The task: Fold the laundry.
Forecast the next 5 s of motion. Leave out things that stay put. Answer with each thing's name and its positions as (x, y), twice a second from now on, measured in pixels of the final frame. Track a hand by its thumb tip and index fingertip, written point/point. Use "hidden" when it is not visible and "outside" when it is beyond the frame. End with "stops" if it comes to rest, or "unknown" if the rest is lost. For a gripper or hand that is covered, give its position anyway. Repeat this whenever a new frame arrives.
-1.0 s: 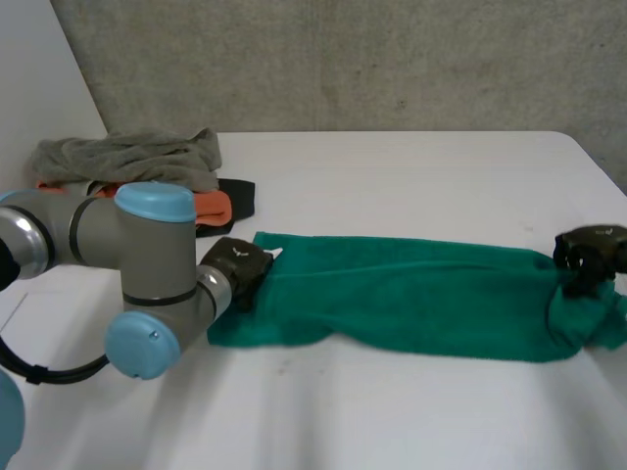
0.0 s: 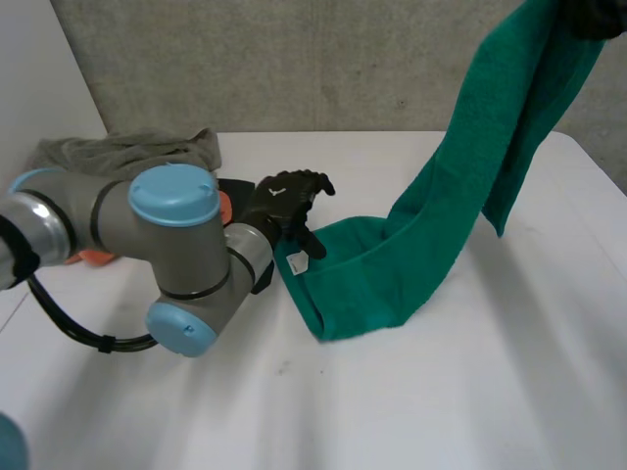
green towel: (447, 197) (422, 144) (397, 92) (388, 89) (402, 161) (416, 232) (404, 217) (377, 214) (375, 284) (387, 299) (375, 168)
left robot hand: (321, 255)/(332, 193) outside outside outside outside (230, 217)/(239, 180) (251, 161)/(267, 119) (210, 154)/(221, 117) (202, 315)/(207, 295) (217, 291)/(222, 273) (210, 128)/(218, 101)
right robot hand: (576, 29)/(568, 8) outside outside outside outside (554, 313)/(524, 241) (391, 317)/(384, 234) (536, 271)/(543, 250) (598, 319)/(590, 297) (603, 278)/(582, 253) (587, 122)/(570, 91)

